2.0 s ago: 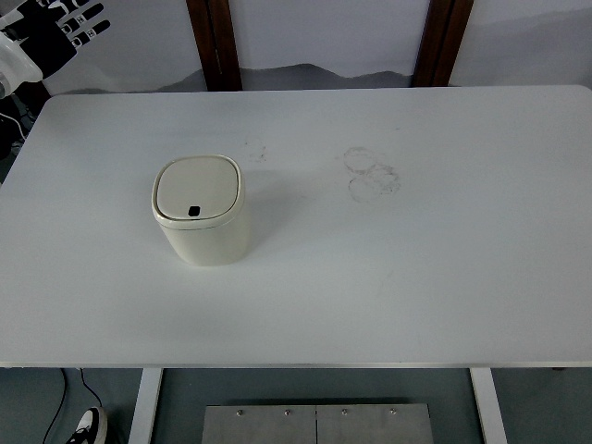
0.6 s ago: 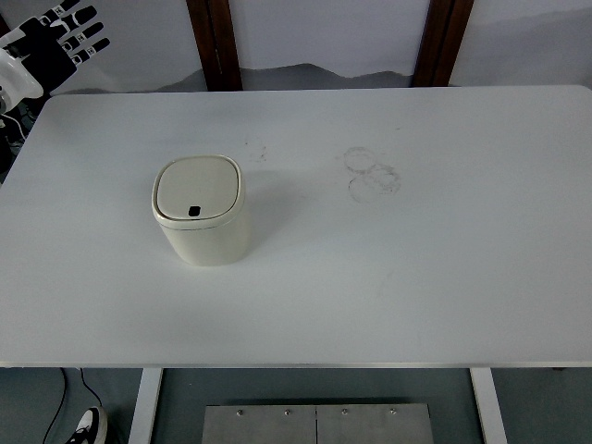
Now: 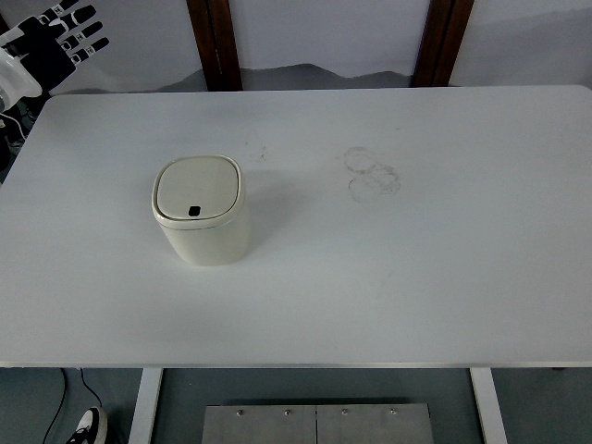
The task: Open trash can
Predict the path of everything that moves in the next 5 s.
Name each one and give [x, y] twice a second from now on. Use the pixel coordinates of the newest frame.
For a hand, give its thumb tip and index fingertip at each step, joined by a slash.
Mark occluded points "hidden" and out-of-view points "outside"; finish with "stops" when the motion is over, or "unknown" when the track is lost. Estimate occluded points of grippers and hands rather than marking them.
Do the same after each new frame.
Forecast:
black and white robot hand: [93, 9]/[79, 0] [110, 0]/[92, 0] outside [203, 45]/[206, 0] [238, 45]/[253, 1] [232, 101]/[250, 41] [221, 149]/[242, 92] [209, 184]/[229, 132] [195, 204]/[212, 157] [190, 212]/[205, 167] [192, 217]/[206, 173]

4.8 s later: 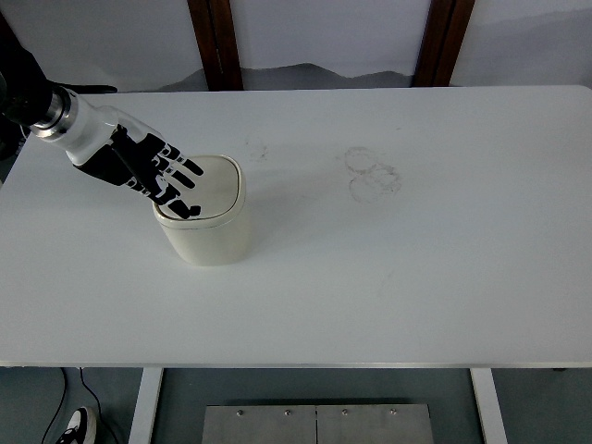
cream trash can lid: [197, 188] [197, 188] [197, 188] [198, 188] [195, 174] [191, 137] stops
black and white robot hand: [188, 216]/[202, 173] [197, 217]/[211, 174] [206, 217]/[219, 175] [210, 219]/[222, 177] [216, 194]/[230, 150] [214, 121]/[226, 68] outside outside outside outside outside

